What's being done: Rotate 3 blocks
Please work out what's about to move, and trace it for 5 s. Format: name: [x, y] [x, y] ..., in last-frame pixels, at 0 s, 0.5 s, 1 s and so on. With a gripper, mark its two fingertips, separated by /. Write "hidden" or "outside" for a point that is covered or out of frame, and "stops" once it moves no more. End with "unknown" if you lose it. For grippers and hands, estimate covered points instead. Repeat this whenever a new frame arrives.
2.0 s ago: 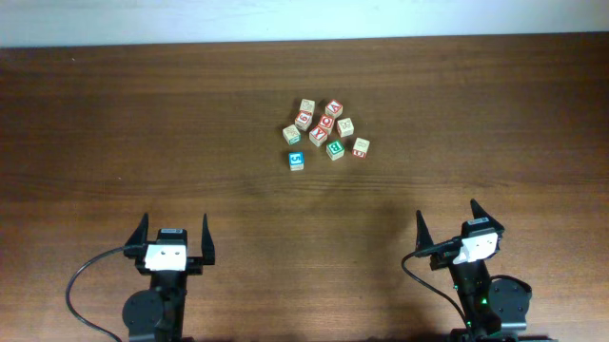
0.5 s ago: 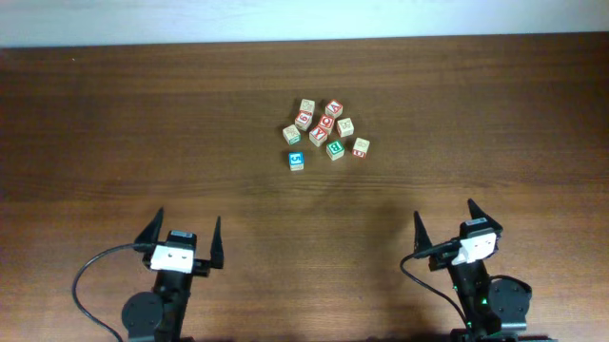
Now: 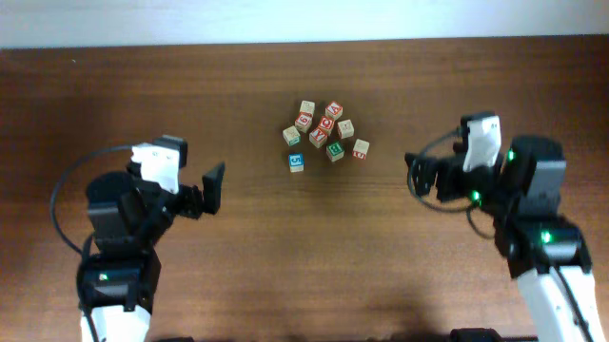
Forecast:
red-lettered wooden block: [361, 147] [361, 147] hidden [380, 217] stops
green B block: [335, 150] [335, 150] [335, 150] [335, 150] [335, 150] [338, 152] [342, 163] [356, 209] [359, 219] [359, 219] [365, 218]
blue 5 block: [296, 161] [296, 161] [296, 161] [296, 161] [296, 161] [296, 161] [296, 161] [296, 161] [296, 161] [308, 176] [345, 223]
robot's left gripper: [172, 157]/[222, 167] [184, 109]/[226, 109] stops
robot's right gripper: [408, 163]/[452, 151] [361, 123]/[389, 123] [357, 152]/[366, 154] [367, 206]/[388, 205] [321, 140]/[340, 148] [328, 152]/[352, 151] [337, 154]/[344, 153] [351, 214]/[360, 212] [300, 138]/[325, 133] [300, 173]/[311, 172] [333, 221]/[354, 218]

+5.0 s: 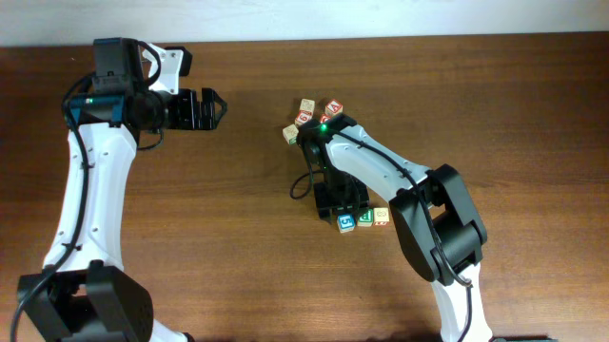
robot's left gripper: [184, 107]/[226, 107] [184, 107]/[226, 107] [184, 107]/[226, 107] [184, 107]/[226, 107] [184, 107]/[226, 107] [184, 107]/[226, 107] [219, 122]/[259, 125] [223, 122]/[262, 126] [334, 199]/[334, 199] [347, 215]/[347, 215] [346, 215]/[346, 215]
robot's right gripper: [333, 221]/[354, 218] [300, 225]/[317, 220] [323, 225]/[337, 225] [350, 191]/[362, 190] [350, 237]/[350, 237] [351, 203]/[351, 203] [351, 201]/[351, 201] [356, 210]/[356, 210] [409, 210]/[409, 210] [399, 212]/[399, 212] [390, 213]/[390, 213]

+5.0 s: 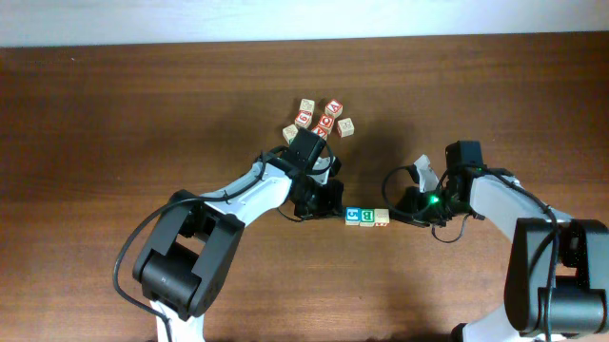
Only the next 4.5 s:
red-lettered wooden block: [382, 218] [377, 215] [370, 213] [350, 208] stops
green B block: [367, 218] [362, 216] [355, 214] stops
robot's left gripper: [346, 215]/[346, 215] [342, 215]/[342, 215] [338, 214]/[338, 214] [342, 218]/[342, 218] [312, 204]/[312, 204] [222, 146]/[259, 144] [201, 148]/[253, 144] [201, 147]/[253, 144] [153, 203]/[208, 209] [158, 210]/[211, 219]
robot's right gripper: [390, 213]/[390, 213] [386, 210]/[386, 210] [379, 209]/[379, 209] [347, 204]/[347, 204] [356, 206]/[356, 206] [411, 193]/[417, 192] [460, 210]/[525, 201] [420, 213]/[470, 202] stops

